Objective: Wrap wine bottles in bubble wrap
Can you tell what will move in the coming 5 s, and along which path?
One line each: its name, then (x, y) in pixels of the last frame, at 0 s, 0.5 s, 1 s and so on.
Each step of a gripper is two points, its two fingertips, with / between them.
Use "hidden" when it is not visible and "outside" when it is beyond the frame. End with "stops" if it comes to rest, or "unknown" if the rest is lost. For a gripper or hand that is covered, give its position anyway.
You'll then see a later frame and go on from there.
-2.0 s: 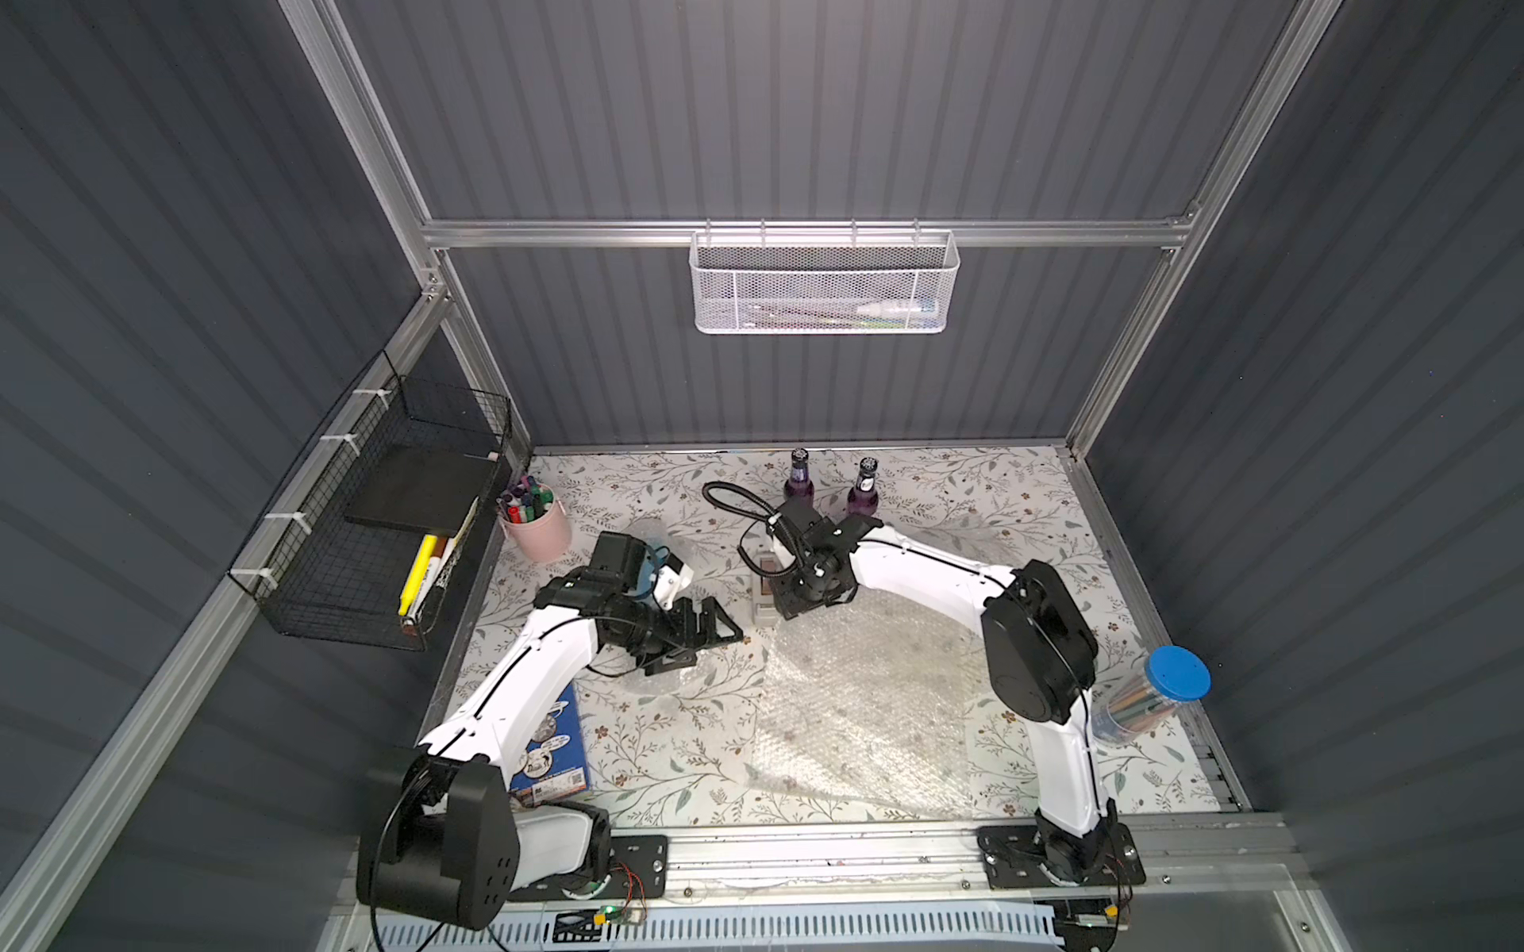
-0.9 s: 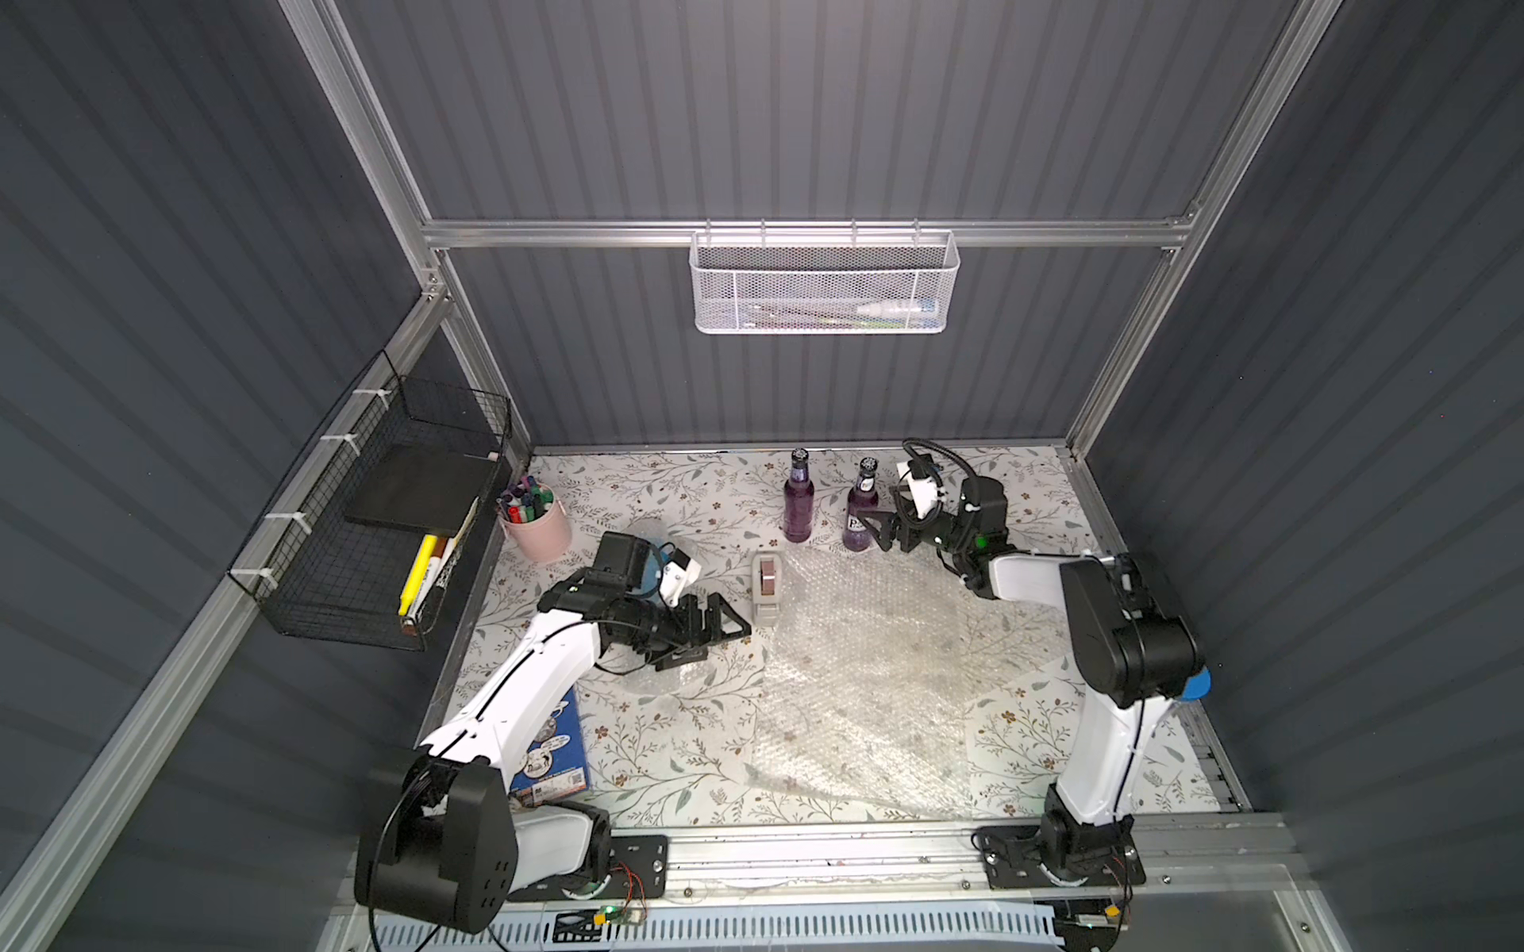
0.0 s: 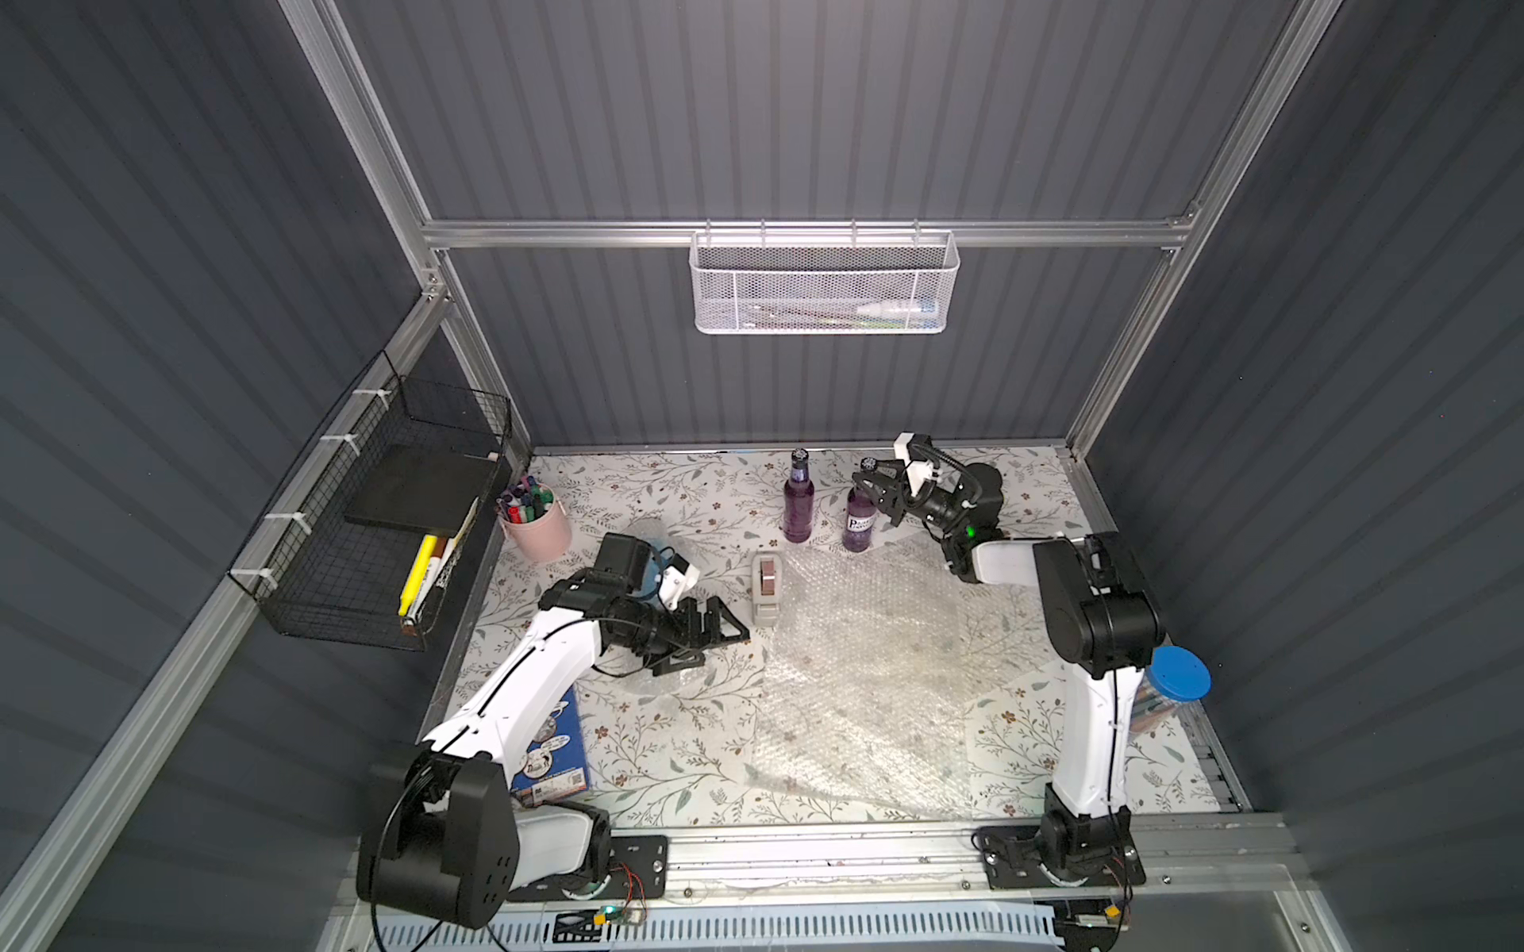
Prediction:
purple glass bottle: (860, 507) (893, 491) (969, 606) (936, 678) (904, 685) (878, 678) (876, 679) (875, 681) (866, 677) stops
clear bubble wrap sheet: (867, 676) (867, 676) (867, 676) (878, 671) (885, 668) (888, 666) (888, 666) (888, 666) (892, 664) stops
left gripper: (750, 638)/(745, 628) (759, 629)/(754, 619) (775, 622)/(770, 612) (778, 621)/(774, 612) (771, 630)/(766, 620) (759, 643)/(754, 631) (755, 648)/(751, 637) stops
right gripper: (860, 483)/(862, 466) (884, 472)/(891, 455) (935, 622)/(926, 599) (909, 689)/(902, 669) (856, 693)/(856, 674) (816, 703)/(821, 677) (813, 689)/(819, 666) (806, 666)/(813, 649) (812, 718)/(816, 699) (839, 785)/(839, 766) (846, 778)/(846, 760)

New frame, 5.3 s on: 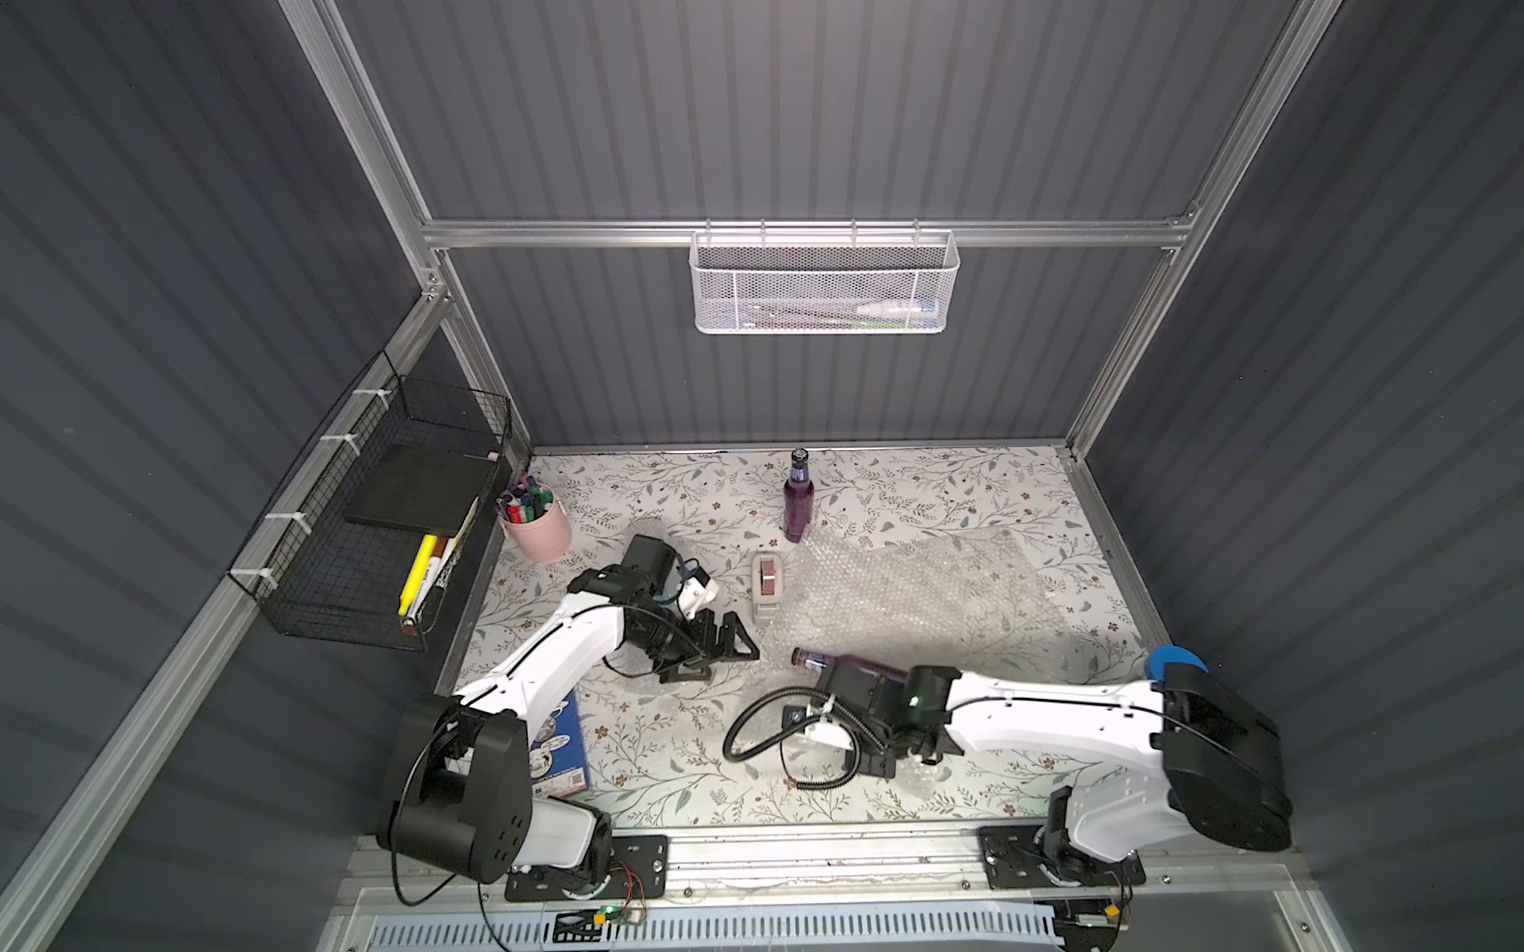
purple glass bottle: (857, 671) (862, 671) (865, 672) (870, 676) (874, 678) (874, 678) (874, 678) (872, 683) (870, 690) (876, 693) (882, 694)
clear bubble wrap sheet: (898, 654) (901, 634) (903, 624) (903, 625) (903, 626) (903, 626) (903, 626) (903, 630) (903, 636) stops
left gripper: (760, 657)/(755, 647) (786, 655)/(781, 646) (808, 646)/(803, 636) (820, 632)/(815, 623) (824, 633)/(819, 624) (820, 632)/(816, 622) (811, 616)/(807, 606) (792, 628)/(786, 620) (778, 675)/(772, 670) (805, 695)/(806, 685) (828, 710)/(835, 696)
right gripper: (850, 773)/(850, 757) (866, 713)/(869, 698) (875, 673)/(881, 660) (881, 661)/(888, 649) (891, 674)/(898, 660) (880, 696)/(886, 682) (865, 711)/(870, 696) (859, 709)/(863, 695) (855, 709)/(858, 694) (862, 698)/(861, 683) (867, 688)/(865, 672)

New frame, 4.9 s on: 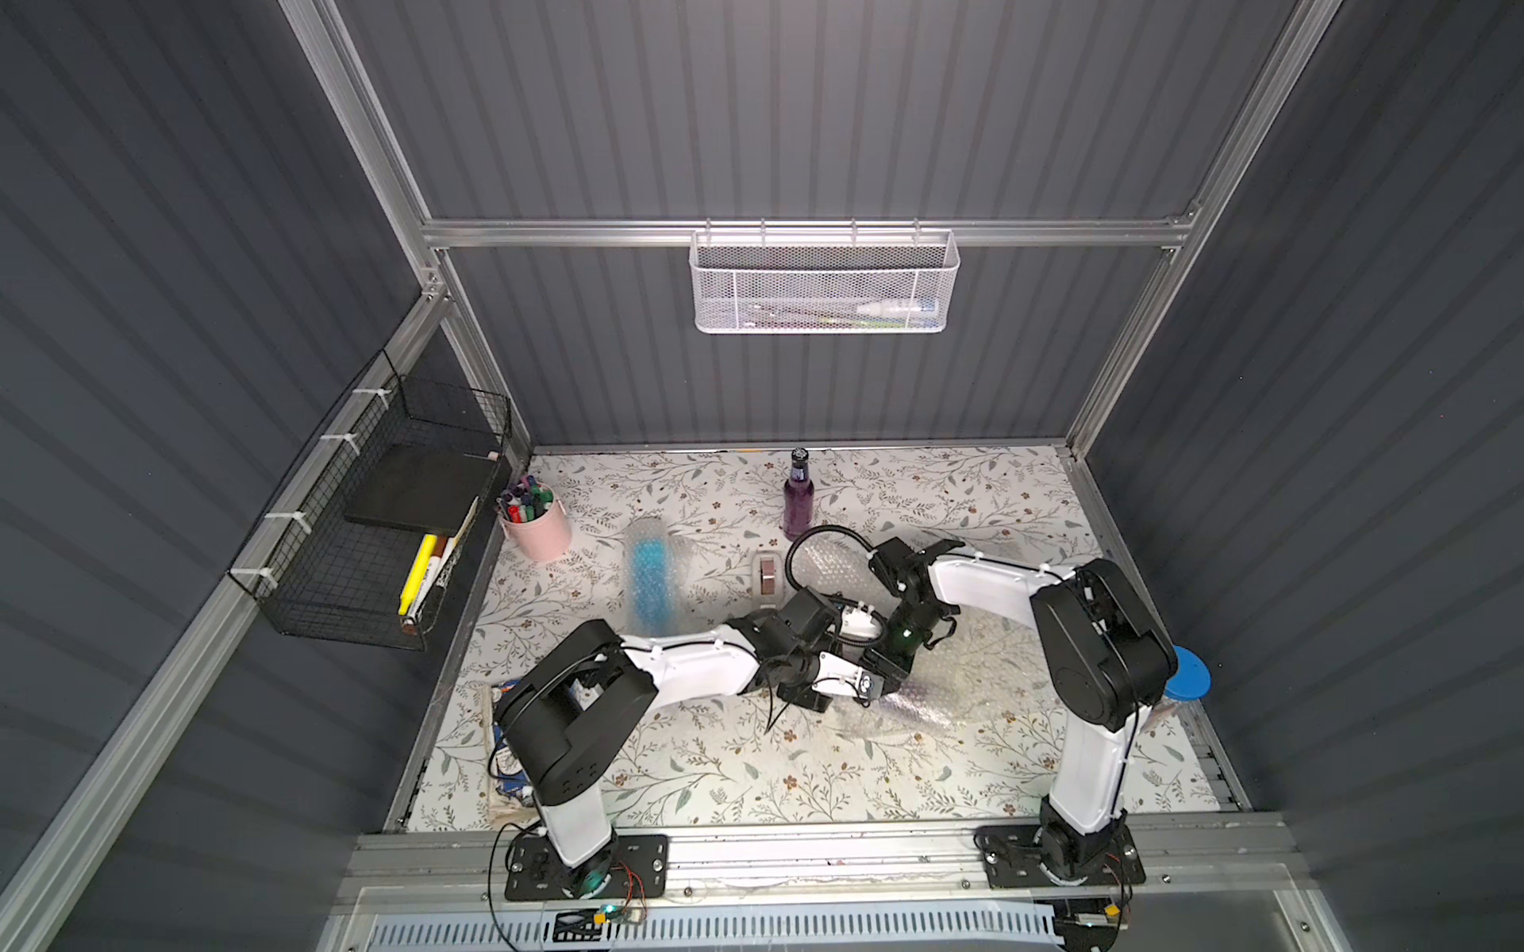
left gripper: (826, 712)/(833, 697) (835, 701)/(842, 689) (842, 692)/(847, 681) (836, 685)/(841, 676) (829, 680)/(831, 670) (820, 673)/(819, 663) (811, 690)/(812, 677) (814, 711)/(822, 696) (835, 691)/(844, 679) (844, 694)/(851, 682) (849, 688)/(855, 675)
right gripper: (867, 690)/(864, 674) (871, 679)/(868, 665) (896, 677)/(893, 661) (919, 706)/(917, 687) (907, 712)/(910, 693) (895, 706)/(898, 688) (887, 702)/(888, 687) (885, 700)/(883, 687) (884, 696)/(882, 681) (888, 691)/(884, 676) (903, 693)/(901, 679)

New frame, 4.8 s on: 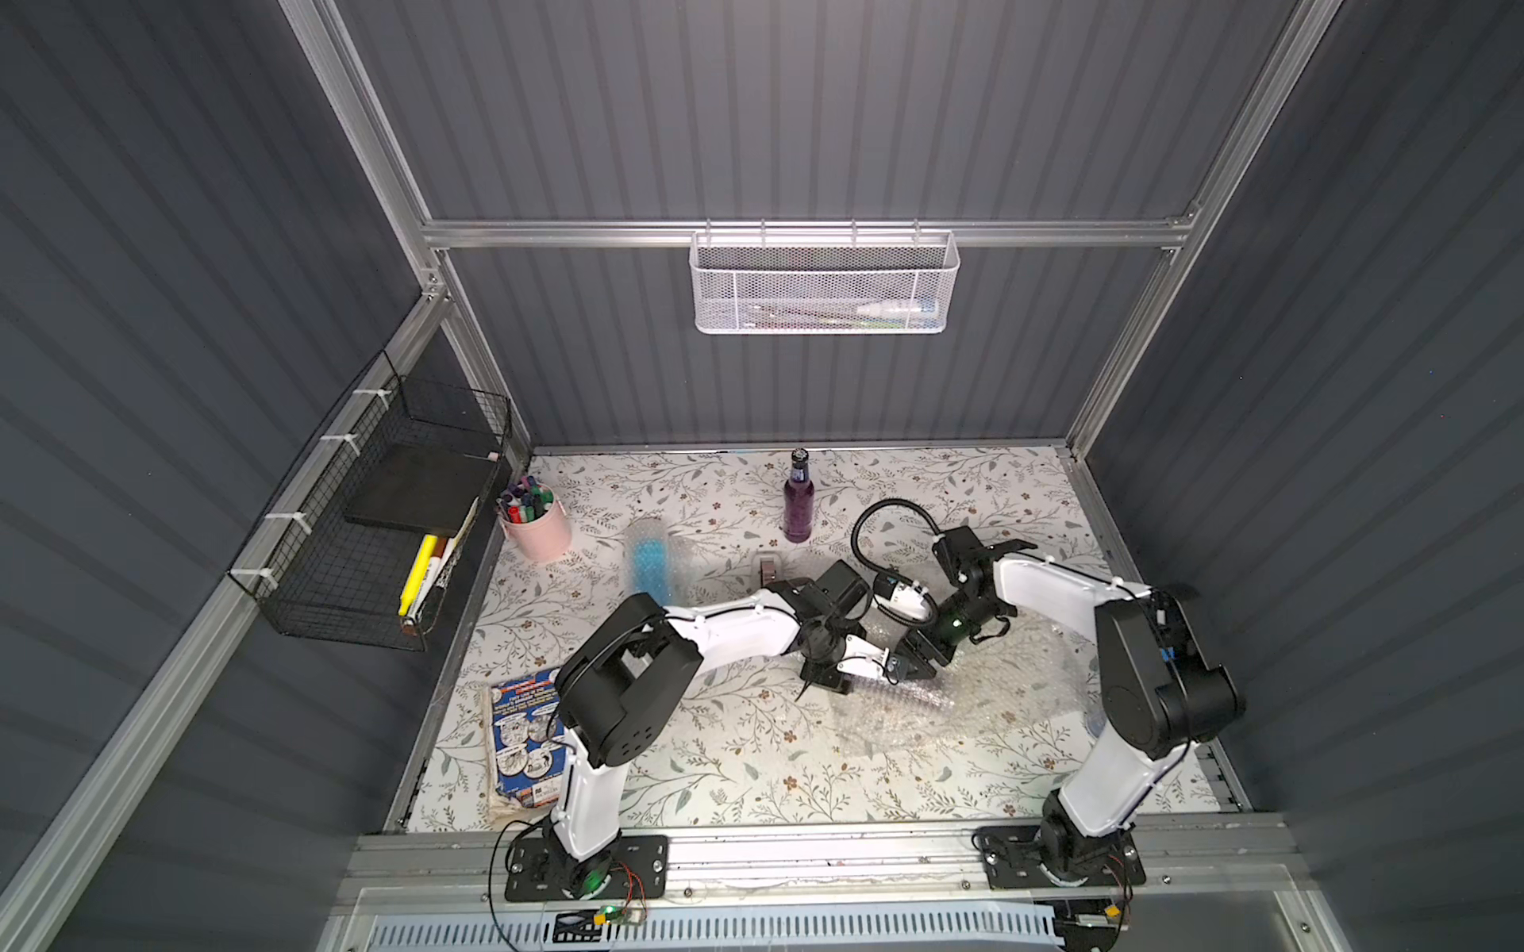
left gripper: (848, 693)/(855, 681) (850, 681)/(855, 666) (857, 678)/(862, 666) (855, 676)/(864, 664) (828, 655)/(831, 643) (801, 654)/(800, 642) (815, 710)/(827, 696) (828, 687)/(837, 675) (834, 683)/(843, 671) (841, 680)/(848, 668) (846, 679)/(852, 667)
right gripper: (891, 681)/(886, 666) (922, 712)/(924, 697) (914, 731)/(910, 712) (903, 721)/(900, 702) (888, 713)/(887, 698) (874, 707)/(874, 695) (870, 705)/(870, 693) (880, 709)/(880, 697) (897, 720)/(897, 706) (914, 732)/(914, 716) (910, 737)/(906, 718)

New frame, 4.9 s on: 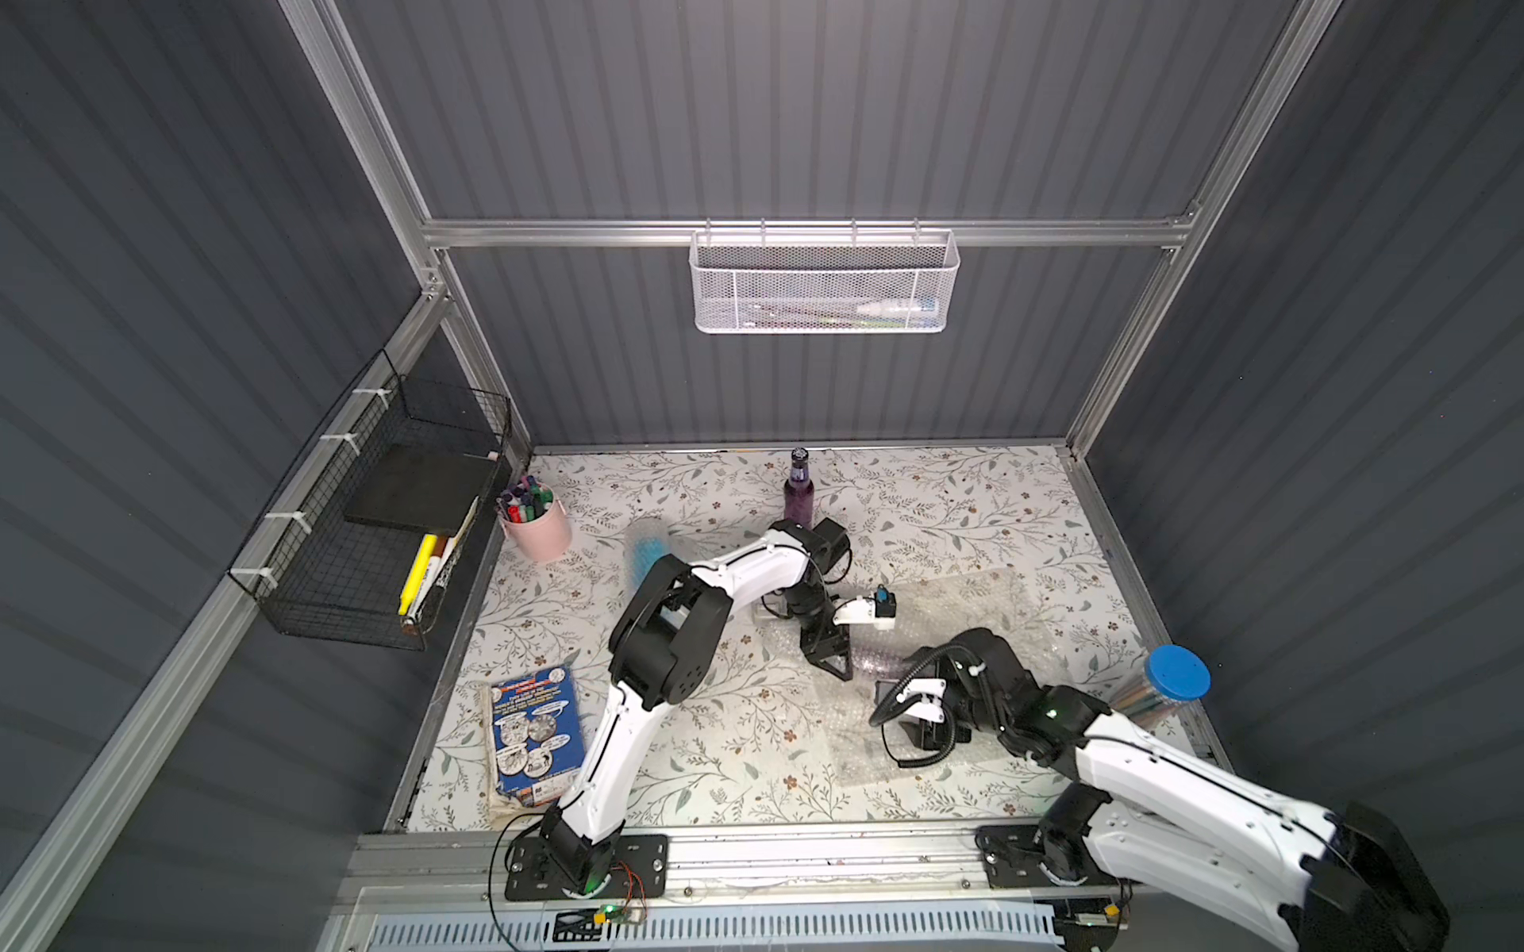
purple glass bottle: (891, 666) (886, 665) (878, 677) (876, 688) (884, 689) (893, 688) (900, 689) (895, 695) stops
clear bubble wrap sheet: (917, 674) (908, 667) (903, 674) (904, 687) (909, 696) (914, 701) (910, 708) (892, 714) stops
left gripper: (848, 681)/(853, 669) (841, 672)/(851, 660) (821, 676)/(826, 664) (817, 704)/(824, 693) (831, 713)/(842, 701) (846, 688)/(852, 675) (851, 703)/(858, 690) (855, 719)/(862, 712) (846, 678)/(854, 670) (790, 605)/(799, 592) (755, 562)/(762, 550)
right gripper: (912, 740)/(907, 721) (902, 723)/(900, 706) (891, 722)/(891, 707) (882, 721)/(881, 708) (883, 716)/(880, 704) (892, 708)/(891, 695) (911, 673)/(913, 658) (921, 656)/(923, 647) (898, 629)/(901, 620) (851, 598)/(856, 589) (800, 576)/(805, 566)

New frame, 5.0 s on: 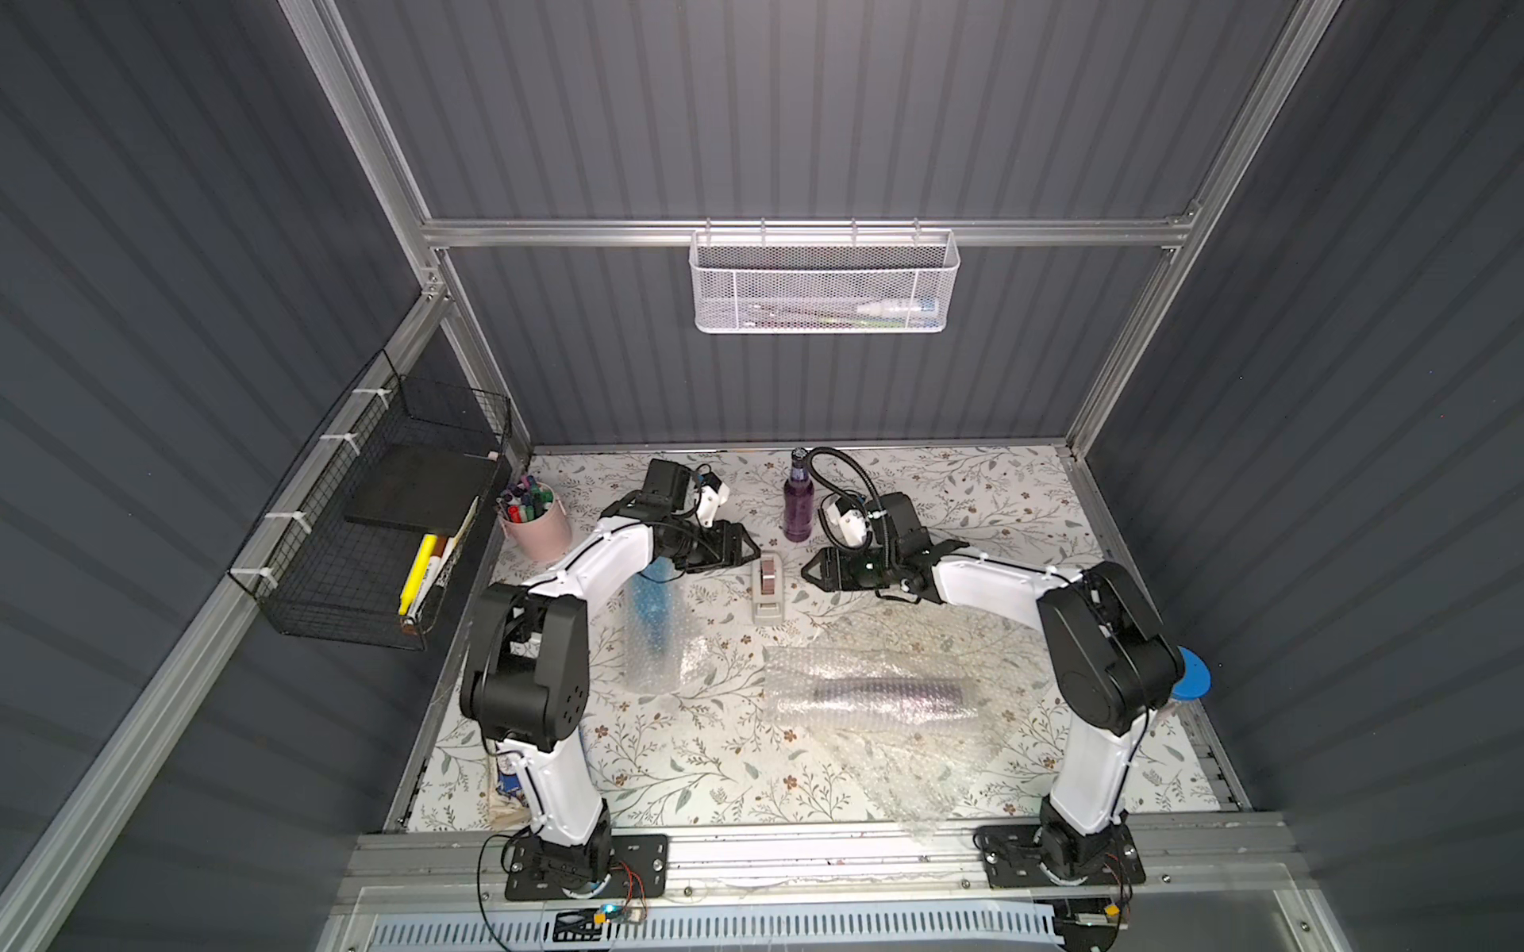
left gripper: (755, 562)/(762, 550) (767, 581)/(772, 572) (773, 593)/(777, 583) (774, 597)/(777, 587) (772, 599)/(774, 590) (773, 600)/(776, 592) (774, 603)/(776, 596) (776, 631)/(778, 624) (771, 648)/(773, 641) (765, 648)/(768, 641) (760, 626)/(762, 619)
right gripper: (800, 576)/(805, 566) (785, 587)/(788, 578) (778, 582)/(782, 572) (776, 583)/(781, 573) (780, 587)/(783, 579) (778, 595)/(780, 586) (776, 597)/(779, 588) (776, 597)/(779, 588) (776, 599)/(779, 590) (782, 600)/(784, 590) (807, 597)/(810, 588)

